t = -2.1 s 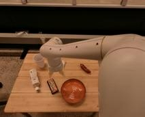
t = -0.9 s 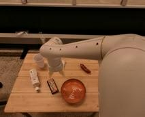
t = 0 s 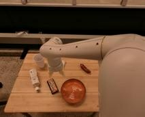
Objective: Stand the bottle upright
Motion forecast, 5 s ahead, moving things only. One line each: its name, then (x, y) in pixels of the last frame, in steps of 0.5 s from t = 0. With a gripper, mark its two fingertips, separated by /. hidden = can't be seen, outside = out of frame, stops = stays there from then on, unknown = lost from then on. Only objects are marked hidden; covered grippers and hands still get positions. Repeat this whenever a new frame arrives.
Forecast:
robot's right gripper: (50, 77)/(64, 76) (49, 77)/(63, 75) (36, 76)/(51, 73) (26, 79)/(41, 75) (26, 82)/(40, 77) (26, 84)/(39, 79) (26, 83)/(40, 80) (28, 84)/(41, 81) (27, 84)/(40, 81) (27, 84)/(40, 81) (28, 84)/(41, 80)

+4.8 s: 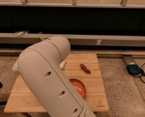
white plastic bottle: hidden hidden hidden (32, 77) (34, 75) (40, 73) (42, 71) (46, 70) (48, 69) (51, 68) (53, 68)
robot's right gripper: (28, 84)/(40, 80) (31, 83)/(39, 80) (32, 82)/(36, 81) (29, 78)/(34, 76) (31, 77)/(35, 75) (37, 74)/(42, 72) (41, 71)/(46, 71) (44, 70)/(49, 70) (48, 69)/(52, 70) (50, 69)/(55, 70) (53, 68)/(57, 70)

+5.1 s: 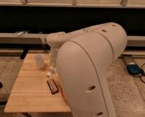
white plastic bottle: (53, 68) (54, 68) (56, 68) (57, 68) (58, 68) (58, 68) (58, 68) (59, 68) (60, 68) (61, 68) (61, 68)
robot's right gripper: (53, 69)/(57, 70) (54, 69)/(58, 71) (55, 69)/(59, 72) (56, 70)/(59, 72) (56, 69)/(59, 72) (55, 69)/(58, 72) (55, 69)/(58, 72) (56, 69)/(59, 72) (57, 68)/(60, 71) stops

